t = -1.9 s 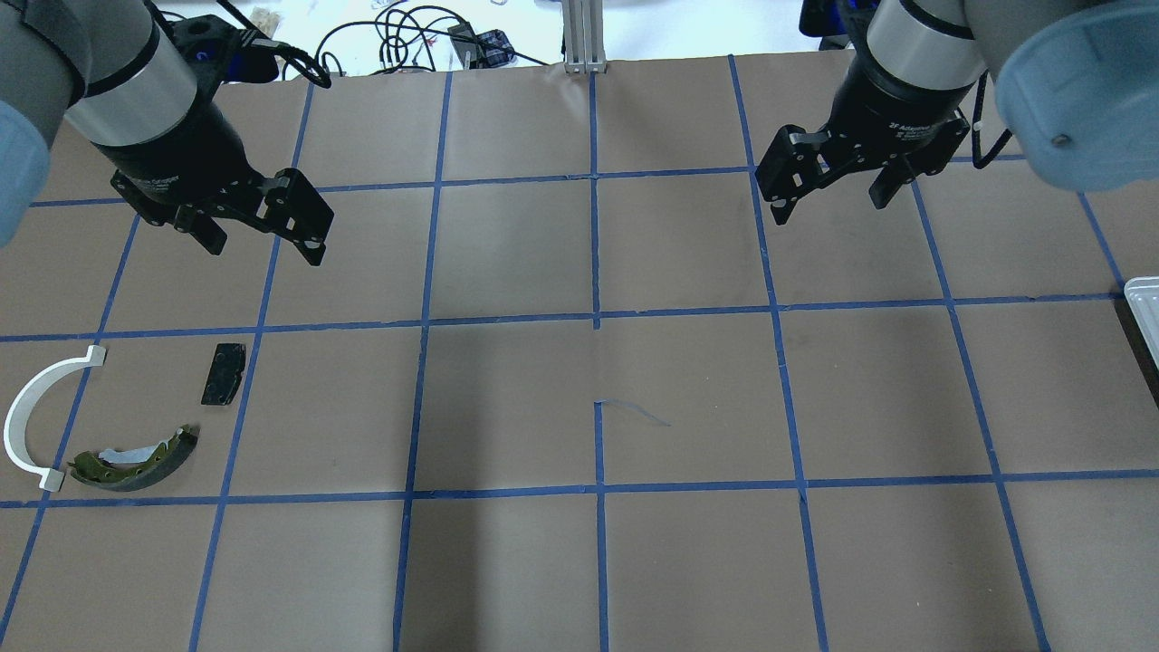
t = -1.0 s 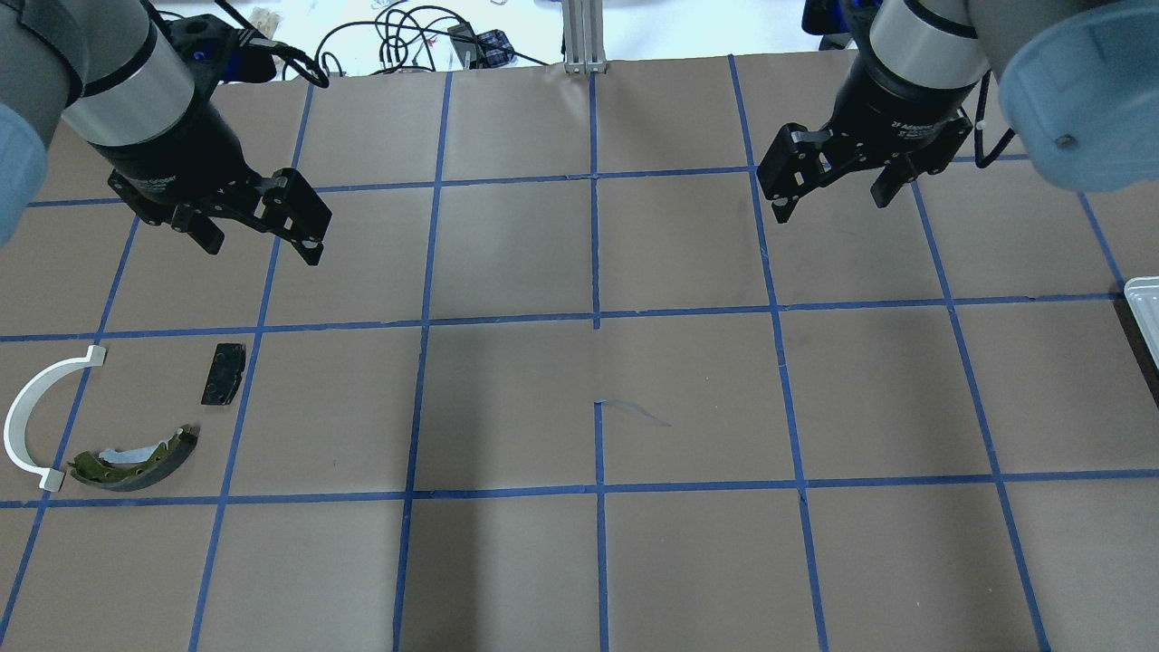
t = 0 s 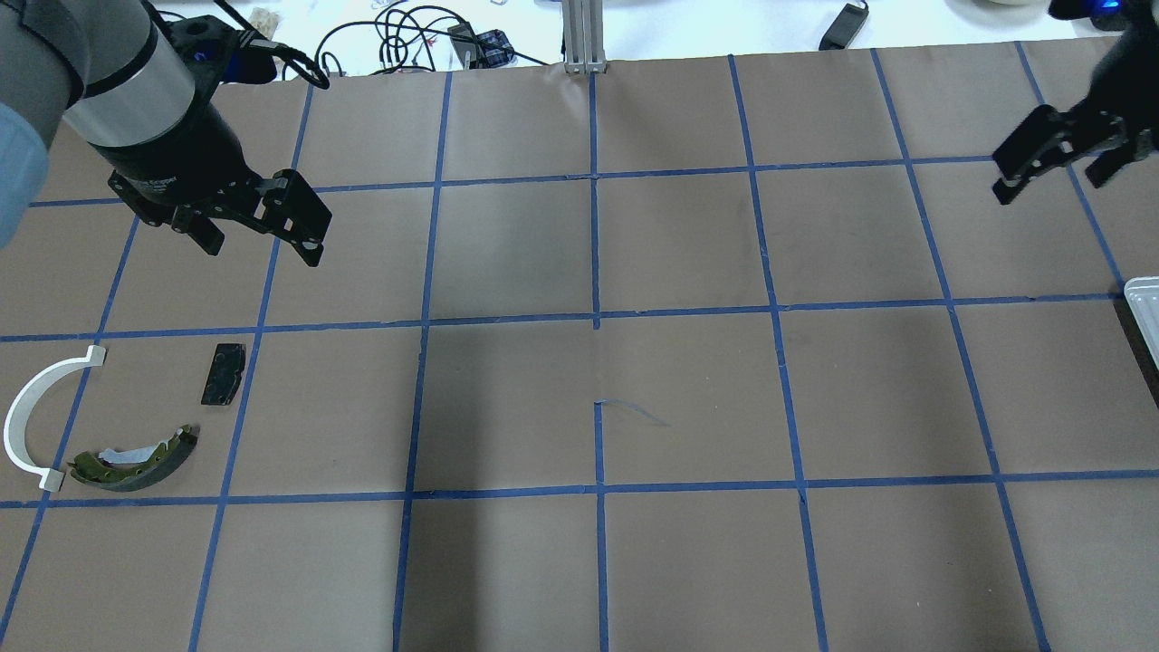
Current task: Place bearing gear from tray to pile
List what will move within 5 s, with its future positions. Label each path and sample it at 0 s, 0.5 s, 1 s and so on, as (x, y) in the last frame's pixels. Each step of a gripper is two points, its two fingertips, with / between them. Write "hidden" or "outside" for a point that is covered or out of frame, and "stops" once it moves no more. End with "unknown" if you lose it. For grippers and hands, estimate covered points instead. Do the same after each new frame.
small black bearing gear: hidden hidden hidden hidden hidden hidden hidden hidden hidden (735, 270) (601, 321)
robot's right gripper: (1003, 193)/(1092, 177) outside outside outside outside outside outside outside (973, 244)/(983, 242) (724, 253)/(734, 253) (581, 322)/(590, 322)

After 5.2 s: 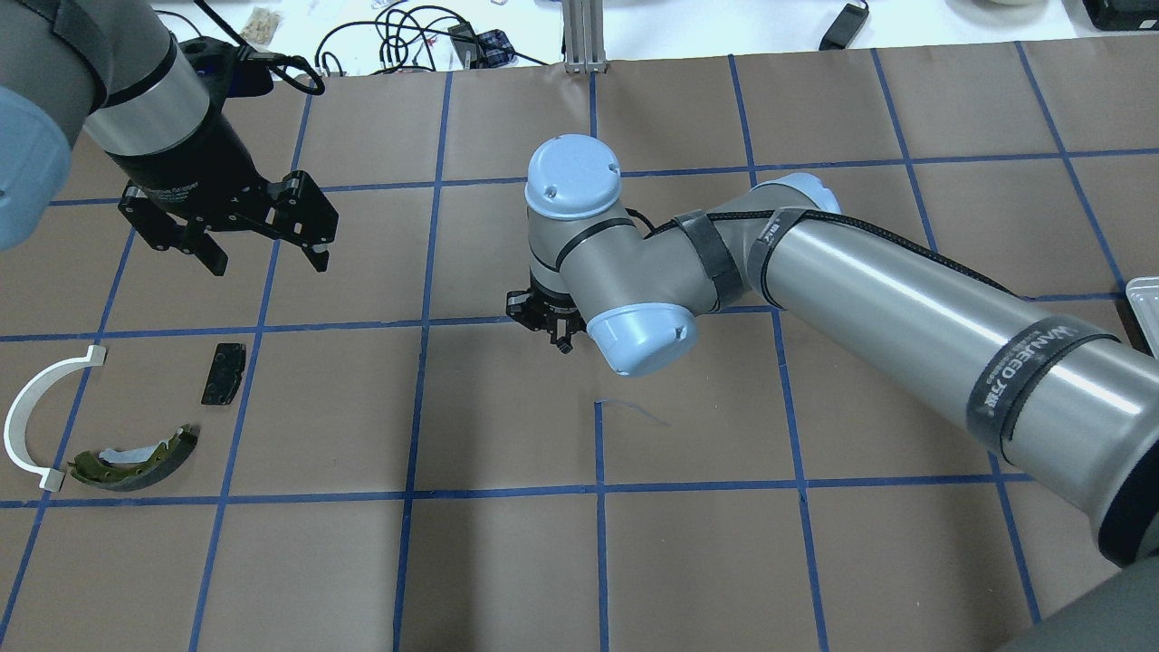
small black bearing gear: (565, 346) (579, 360) (579, 360) (579, 360) (579, 360) (579, 360) (579, 360) (579, 360) (566, 348) (543, 327) (460, 296)
robot's left gripper: (225, 269)/(319, 265) (217, 274)/(312, 271) (290, 274)/(380, 273) (445, 280)/(523, 283) (512, 303)/(582, 309) (537, 326)/(601, 329) (546, 345)/(601, 348) (546, 358)/(597, 360) (557, 365)/(585, 367) (558, 352)/(574, 353) (464, 296)/(481, 295)
robot's right gripper: (562, 340)/(572, 341) (559, 329)/(603, 330) (686, 266)/(756, 268) (891, 246)/(968, 245) (1115, 287)/outside outside outside outside outside outside outside

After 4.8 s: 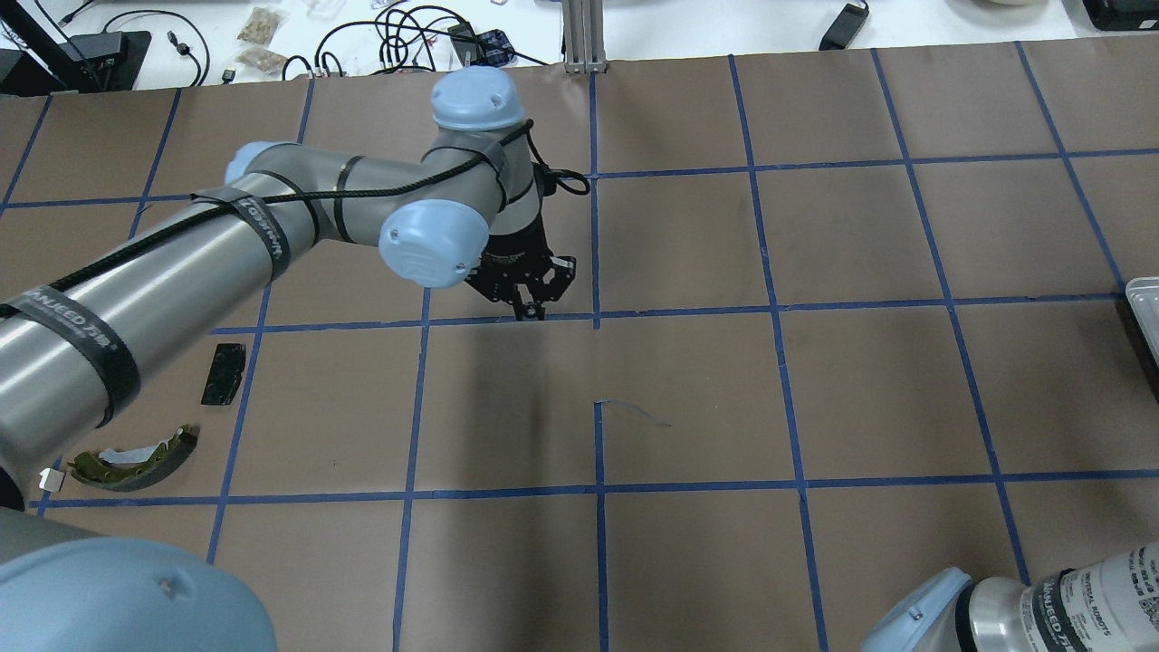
small black bearing gear: (529, 313) (355, 279) (202, 296) (102, 347) (99, 380) (118, 395) stops
small black bearing gear: hidden hidden hidden hidden hidden (860, 272) (680, 311) (581, 348) (556, 366) stops
robot's left gripper: (518, 318)/(535, 318) (343, 280)/(361, 282) (190, 300)/(208, 301) (79, 354)/(95, 354) (83, 394)/(99, 393) (83, 401)/(111, 400) (66, 361)/(130, 364) (104, 307)/(170, 308) (206, 274)/(274, 272) (351, 278)/(420, 273) (482, 314)/(550, 310)
robot's right gripper: outside outside outside outside (1057, 285)/(1075, 283) (858, 271)/(877, 271) (670, 312)/(689, 310) (567, 348)/(586, 346) (553, 331)/(611, 324) (683, 248)/(754, 235) (773, 168)/(862, 154)

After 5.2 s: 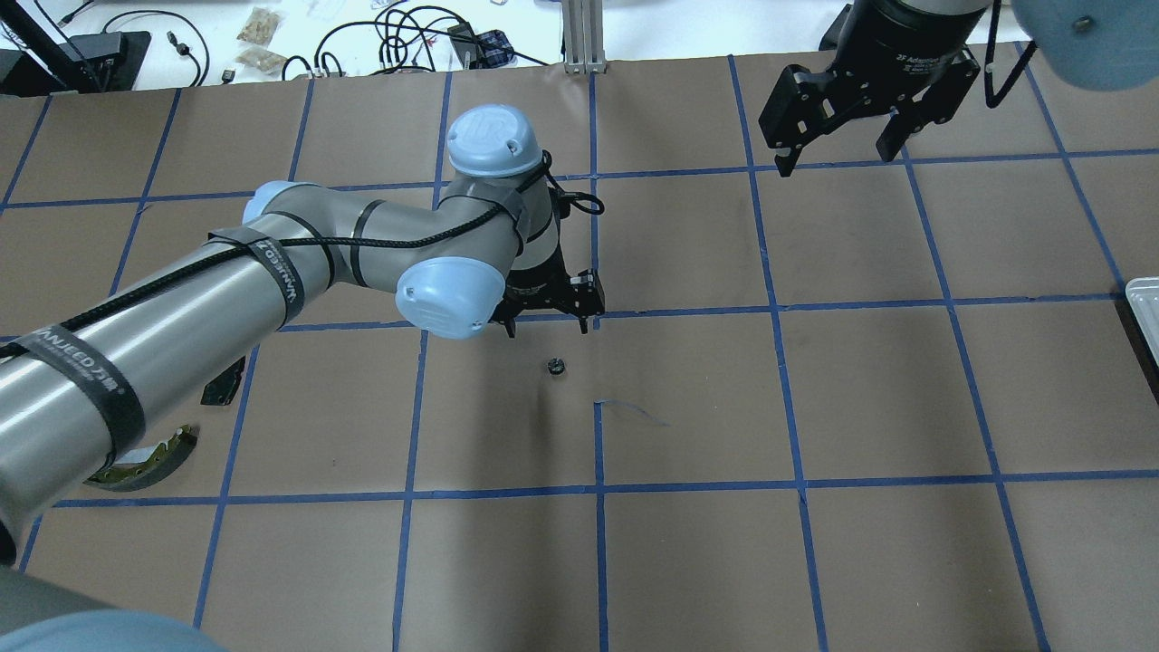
small black bearing gear: (556, 366) (556, 366) (556, 365) (550, 356) (544, 346) (438, 310) (276, 278) (161, 320) (149, 347) (137, 374) (127, 399)
robot's left gripper: (511, 334)/(577, 329) (523, 361)/(584, 357) (543, 367)/(576, 364) (542, 367)/(573, 365) (546, 360)/(562, 359) (451, 290)/(467, 288) (255, 275)/(272, 274) (140, 331)/(156, 329) (123, 382)/(140, 380) (112, 399)/(128, 397) (105, 404)/(122, 402)
robot's right gripper: (785, 171)/(880, 156) (802, 185)/(897, 171) (812, 187)/(907, 175) (813, 196)/(908, 185) (812, 201)/(907, 191) (813, 198)/(908, 189) stops

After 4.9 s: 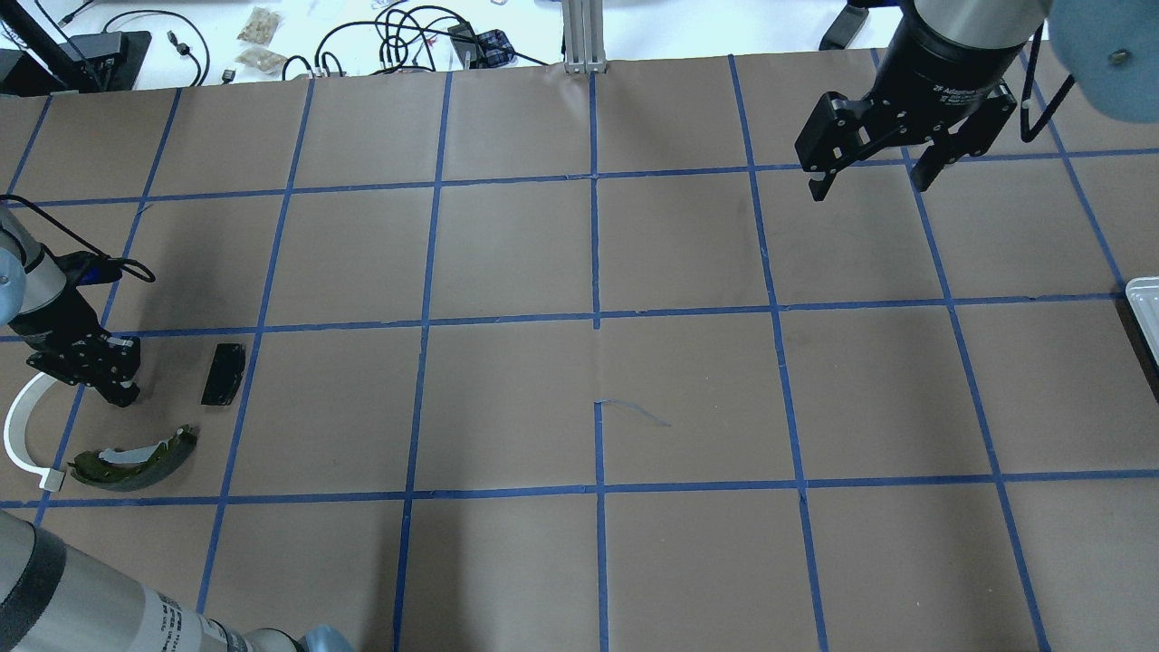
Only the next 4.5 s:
robot's left gripper: (105, 404)/(122, 403) (105, 402)/(121, 401) (93, 399)/(128, 395) (93, 339)/(141, 333) (173, 237)/(238, 228) (287, 215)/(371, 209) (313, 242)/(402, 239) (269, 242)/(360, 238) (269, 247)/(359, 240) (263, 251)/(354, 243)

